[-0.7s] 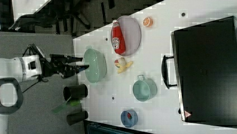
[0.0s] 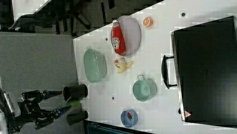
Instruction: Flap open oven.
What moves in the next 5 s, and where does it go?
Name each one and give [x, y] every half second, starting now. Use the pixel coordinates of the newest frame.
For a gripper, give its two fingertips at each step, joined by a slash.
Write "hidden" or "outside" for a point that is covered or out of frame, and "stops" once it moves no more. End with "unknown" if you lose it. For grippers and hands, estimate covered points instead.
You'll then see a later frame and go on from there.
oven door with black handle: [176, 72] [176, 72] [176, 72] [176, 72] [176, 72] [176, 72] [176, 72] [175, 72] [172, 71] [169, 71] [167, 71]
robot gripper: [63, 92]/[71, 106] [80, 91]/[85, 100] [97, 90]/[99, 94] [117, 84]/[119, 87] [136, 77]/[139, 79] [151, 76]/[155, 77] [166, 75]/[170, 76] [170, 74]/[173, 75] [165, 73]/[168, 75] [161, 73]/[163, 74] [159, 73]/[161, 74]

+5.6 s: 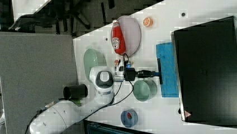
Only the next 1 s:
robot gripper: [158, 74]/[160, 74] [148, 69]/[150, 69] [138, 63]/[140, 64]

